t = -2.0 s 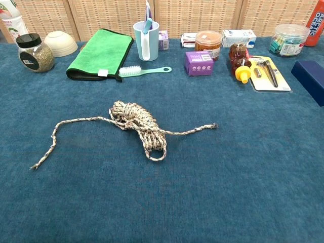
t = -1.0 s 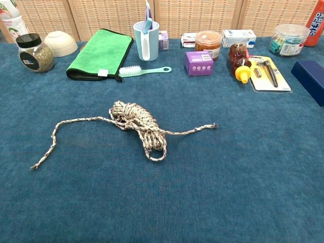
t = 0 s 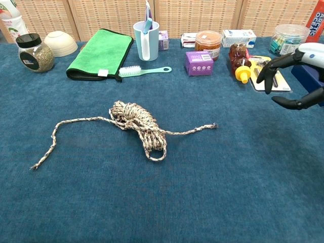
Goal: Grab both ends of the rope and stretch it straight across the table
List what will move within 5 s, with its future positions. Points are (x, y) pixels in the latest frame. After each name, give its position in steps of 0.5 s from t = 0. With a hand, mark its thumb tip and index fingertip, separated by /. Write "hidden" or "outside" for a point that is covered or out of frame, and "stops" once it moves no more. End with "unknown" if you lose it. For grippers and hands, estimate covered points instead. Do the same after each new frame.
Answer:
left robot hand: outside outside outside outside outside outside outside outside outside (12, 121)/(31, 104) (22, 140)/(38, 125)
right robot hand: (273, 99)/(268, 93) (242, 108)/(233, 99) (221, 118)/(214, 110) (213, 126)/(208, 119) (214, 126)/(210, 123) (211, 126)/(208, 124) (209, 125)/(207, 122) (216, 116)/(214, 113) (226, 115)/(224, 111) (230, 116)/(228, 113) (230, 118)/(229, 114)

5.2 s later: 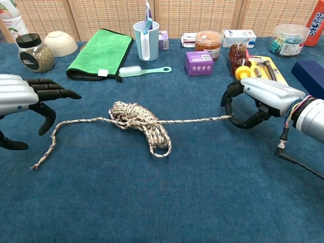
speckled beige rope bundle: (138, 123) (138, 123) (139, 123) (139, 122) (139, 122) (141, 121) (142, 121) (142, 121) (142, 121) (143, 118) (148, 114)
left robot hand: (27, 147)/(41, 134) (31, 153)/(44, 140) (43, 150)/(54, 138) (47, 147)/(55, 139) (49, 148)/(58, 142) (53, 147)/(61, 143) (55, 144)/(61, 143) (53, 142)/(58, 141) (50, 138)/(54, 137) (47, 126)/(51, 125) (45, 111)/(49, 109)
right robot hand: (230, 118)/(229, 114) (230, 121)/(229, 117) (230, 121)/(229, 117) (231, 121)/(231, 117) (232, 121)/(231, 117) (234, 120)/(233, 116) (235, 120)/(234, 115) (234, 120)/(233, 116) (234, 120)/(233, 116) (239, 114)/(238, 110) (248, 105)/(247, 101)

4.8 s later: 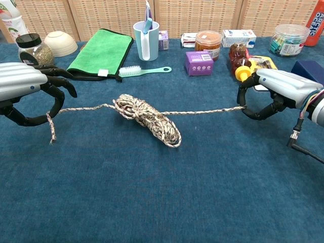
speckled beige rope bundle: (145, 116) (151, 112) (152, 109) (137, 104) (125, 99) (130, 95) (128, 91) (135, 91) (143, 92) (150, 93) (152, 94)
left robot hand: (47, 118)/(51, 116) (42, 100)/(46, 98) (22, 80)/(26, 76) (0, 60)/(1, 56) (0, 48)/(0, 44) outside outside outside outside outside outside
right robot hand: (244, 109)/(242, 105) (254, 98)/(253, 94) (273, 86)/(272, 82) (298, 75)/(297, 71) (314, 67)/(313, 63) outside outside outside outside outside outside

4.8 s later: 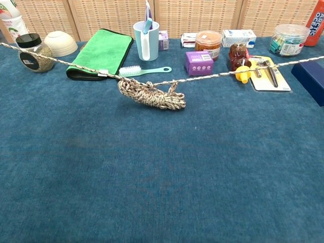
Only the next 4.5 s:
speckled beige rope bundle: (152, 93) (151, 97) (151, 108) (150, 110) (149, 110) (148, 110) (147, 111) stops
left robot hand: outside outside outside (12, 29)/(16, 25) (37, 41)/(41, 37) (48, 48)/(52, 45) (47, 59)/(66, 29) (35, 64)/(64, 13) (15, 66)/(40, 9) outside
right robot hand: outside outside outside outside (309, 68)/(305, 65) (309, 71)/(306, 68) (314, 80)/(301, 51) (321, 84)/(308, 36) outside outside

